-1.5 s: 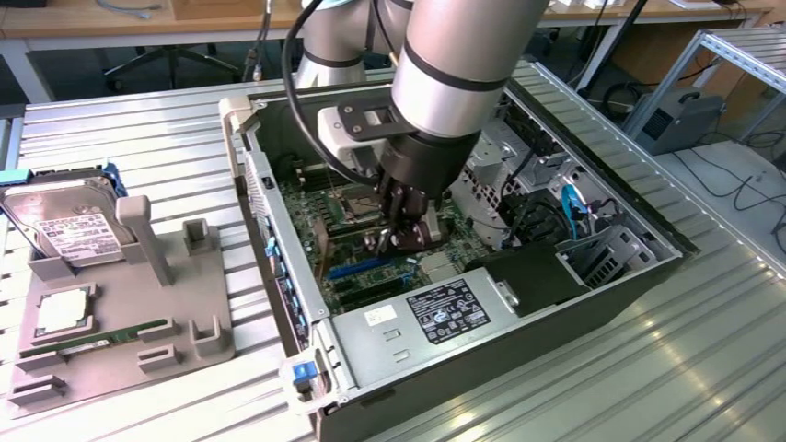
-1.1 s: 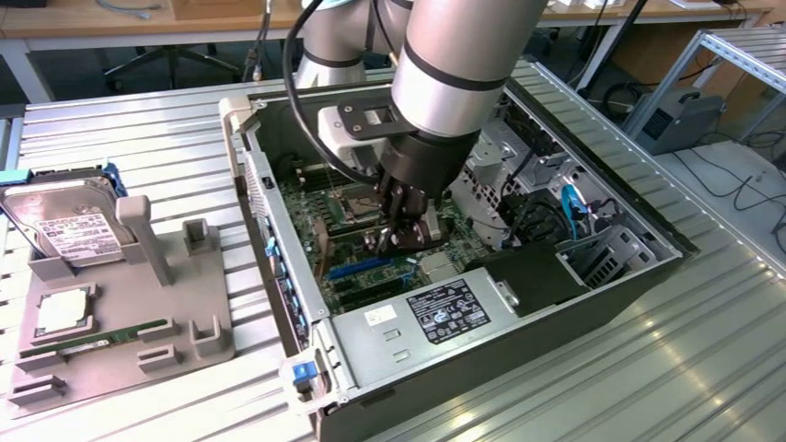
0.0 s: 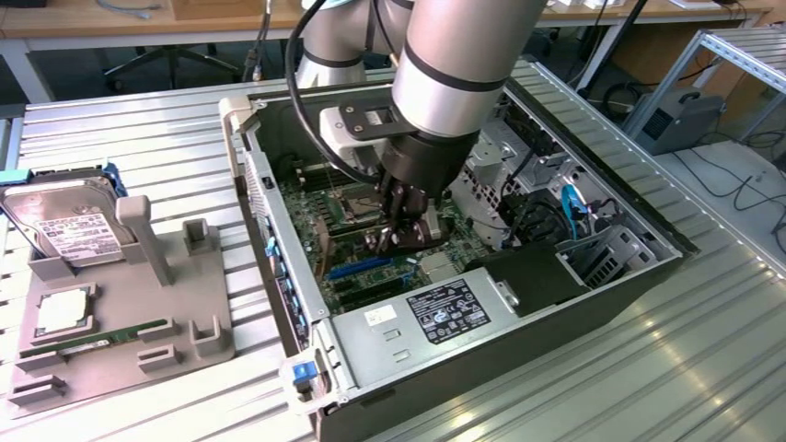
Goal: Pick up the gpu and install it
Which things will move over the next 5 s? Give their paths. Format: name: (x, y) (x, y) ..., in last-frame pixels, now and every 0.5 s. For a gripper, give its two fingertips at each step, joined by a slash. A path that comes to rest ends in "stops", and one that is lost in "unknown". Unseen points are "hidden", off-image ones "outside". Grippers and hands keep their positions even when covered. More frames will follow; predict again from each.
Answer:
graphics card: (383, 243) (380, 240) (379, 234) (377, 231) (376, 230) (375, 229) (374, 230) (372, 230) stops
gripper: (386, 231)/(391, 244) (384, 229)/(389, 242) (382, 223)/(388, 235) (379, 217)/(385, 229) (378, 217)/(383, 227) (376, 216)/(382, 226) (376, 216)/(382, 227) (374, 218)/(381, 228) (372, 219)/(378, 229) stops

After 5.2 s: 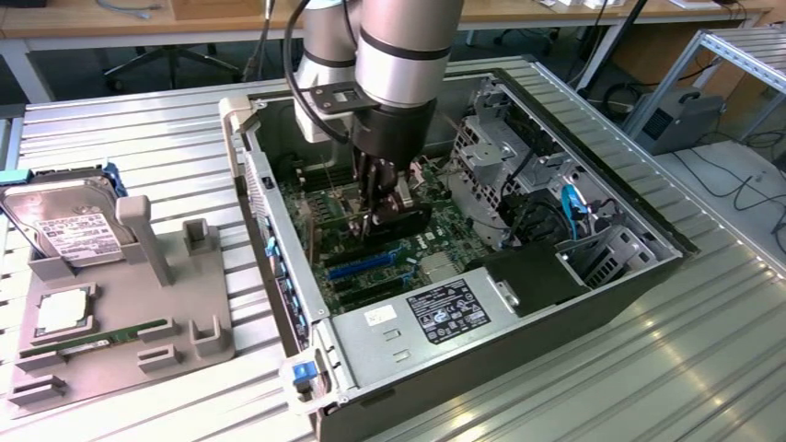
graphics card: (367, 231) (364, 234) (362, 236) (359, 240) (358, 241) (357, 243) stops
gripper: (368, 219)/(373, 229) (367, 222)/(372, 232) (363, 227)/(368, 238) (359, 232)/(364, 243) (356, 234)/(362, 244) stops

